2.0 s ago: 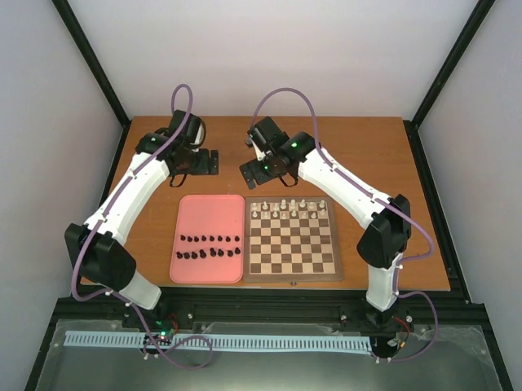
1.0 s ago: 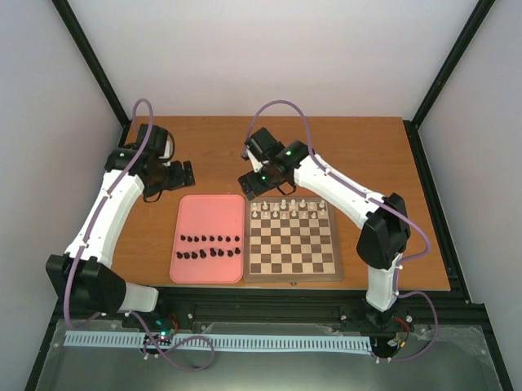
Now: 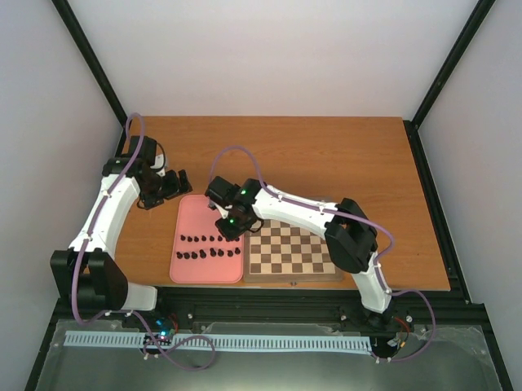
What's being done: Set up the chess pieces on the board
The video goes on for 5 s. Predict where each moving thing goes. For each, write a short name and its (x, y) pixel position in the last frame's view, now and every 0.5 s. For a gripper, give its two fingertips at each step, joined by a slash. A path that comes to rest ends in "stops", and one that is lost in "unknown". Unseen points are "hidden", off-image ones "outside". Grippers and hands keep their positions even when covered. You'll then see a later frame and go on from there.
robot's right gripper: (227, 236)/(233, 232) (232, 238)/(240, 233) (234, 242)/(241, 237) (236, 241)/(240, 239) (238, 240)/(239, 239) (241, 222)/(243, 221) (275, 241)/(276, 240) (257, 255)/(258, 254) (254, 261)/(255, 261) stops

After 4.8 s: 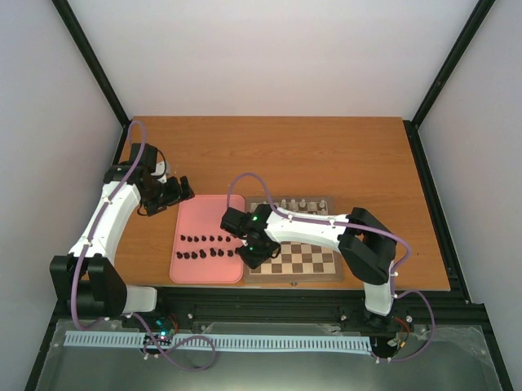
robot's right gripper: (256, 261)/(257, 260) (253, 262)/(258, 258) (242, 256)/(253, 247) (226, 240)/(235, 233) (223, 239)/(231, 233) (226, 240)/(232, 235) (225, 239)/(229, 236) (227, 235)/(228, 235) (249, 230)/(251, 229) (267, 250)/(268, 250) (263, 253)/(264, 253)

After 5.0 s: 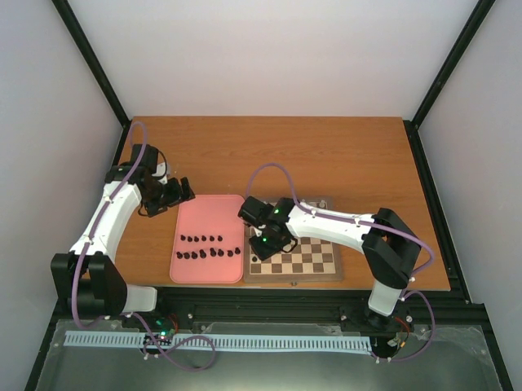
robot's right gripper: (263, 253)/(264, 253) (264, 256)/(265, 256) (264, 257)/(266, 256) (262, 260)/(270, 255) (252, 242)/(262, 236) (219, 237)/(228, 232) (215, 241)/(222, 236) (217, 239)/(221, 237) (219, 239)/(220, 238) (237, 212)/(238, 212) (276, 244)/(277, 243)

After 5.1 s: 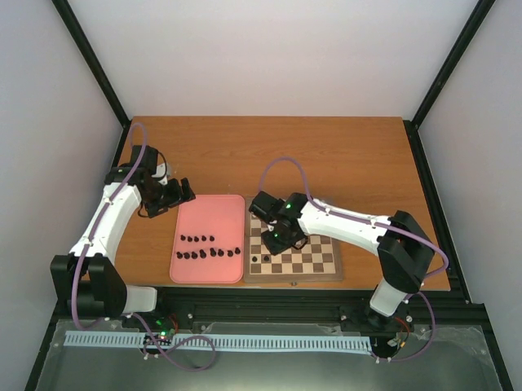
robot's left gripper: (167, 209)/(194, 197) (167, 209)/(194, 197) (167, 209)/(194, 196) (167, 209)/(194, 196) (167, 209)/(194, 196) (167, 209)/(194, 196) (167, 209)/(194, 196) (168, 209)/(194, 196) (164, 211)/(191, 198) (159, 207)/(187, 194) (158, 200)/(185, 186)
robot's right gripper: (277, 247)/(278, 246) (275, 254)/(276, 253) (276, 257)/(277, 257) (275, 258)/(276, 257) (275, 258)/(277, 257) (274, 259)/(280, 255) (255, 233)/(263, 228) (214, 236)/(221, 230) (207, 238)/(213, 233) (209, 239)/(212, 237) (211, 233)/(212, 232)

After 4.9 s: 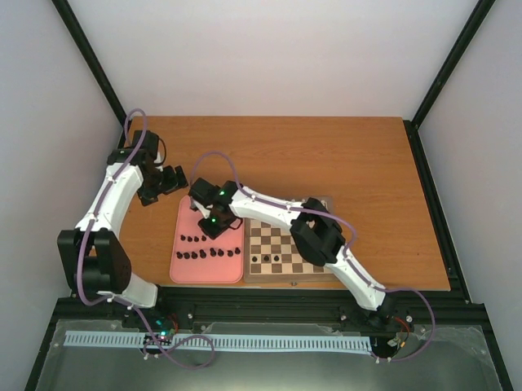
robot's left gripper: (158, 199)/(185, 186) (153, 171)/(180, 155) (145, 148)/(173, 132) (149, 153)/(176, 136) stops
robot's right gripper: (211, 234)/(212, 233) (250, 214)/(251, 213) (290, 247)/(291, 246) (286, 254)/(287, 254) (284, 258)/(285, 257) (285, 257)/(287, 256) (284, 255)/(286, 255) (282, 256)/(287, 254) (280, 250)/(291, 245) (245, 227)/(254, 222) (198, 235)/(206, 229)

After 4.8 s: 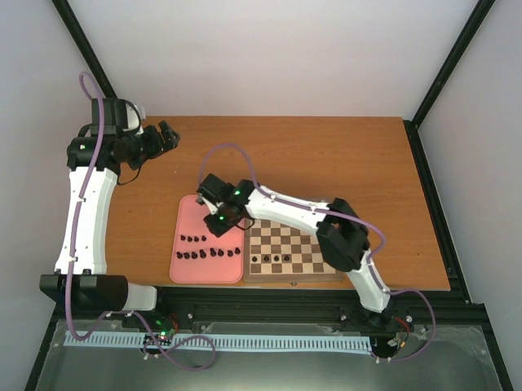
robot's right gripper: (211, 232)/(219, 226) (199, 241)/(206, 235) (200, 242)/(206, 237) (202, 239)/(205, 237) (208, 231)/(209, 231) (268, 228)/(269, 228) (298, 256)/(300, 256) stops

